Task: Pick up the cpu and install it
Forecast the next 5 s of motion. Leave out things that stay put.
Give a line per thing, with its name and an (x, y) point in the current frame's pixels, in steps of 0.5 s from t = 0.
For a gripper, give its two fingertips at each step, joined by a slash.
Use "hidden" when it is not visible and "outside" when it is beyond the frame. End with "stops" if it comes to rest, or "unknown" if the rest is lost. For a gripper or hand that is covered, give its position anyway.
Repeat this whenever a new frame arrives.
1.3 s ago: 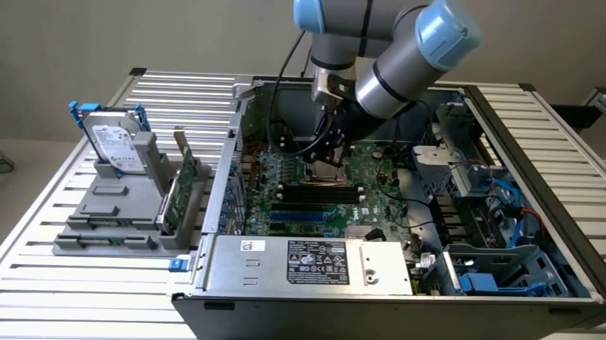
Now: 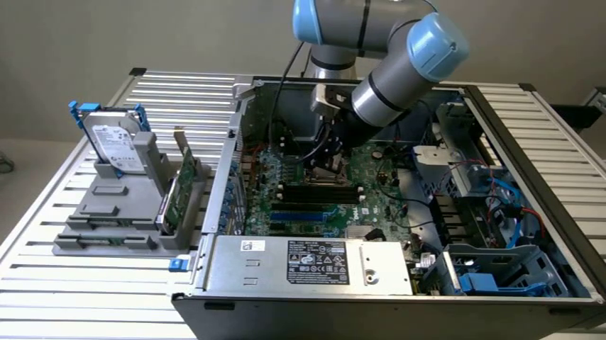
gripper: (309, 166)/(309, 166) (309, 167)/(309, 167) (309, 167)/(309, 167) (309, 166)/(308, 167) (307, 164)/(307, 164) (305, 161)/(305, 161) (300, 157)/(300, 157) (294, 154)/(294, 154) (294, 152)/(293, 152) (294, 150)/(294, 150) (292, 147)/(292, 147)

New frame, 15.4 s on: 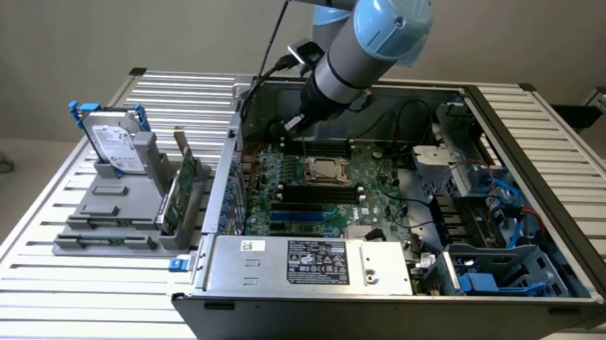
gripper: (296, 132)/(295, 132) (295, 131)/(294, 131) (295, 130)/(295, 130) (296, 130)/(296, 130) (298, 129)/(297, 130) (299, 129)/(299, 129) (301, 130)/(301, 130) (302, 131)/(302, 131) (305, 132)/(305, 132) (307, 132)/(307, 132) (311, 134)/(310, 134)

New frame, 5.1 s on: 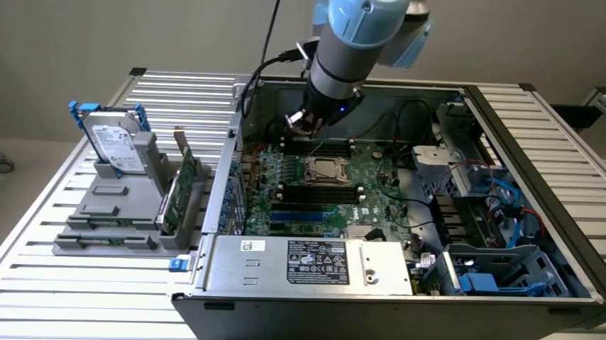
gripper: (311, 134)/(311, 134) (313, 137)/(313, 137) (313, 139)/(313, 140) (313, 141)/(312, 141) (312, 143)/(312, 143) (312, 145)/(312, 145) stops

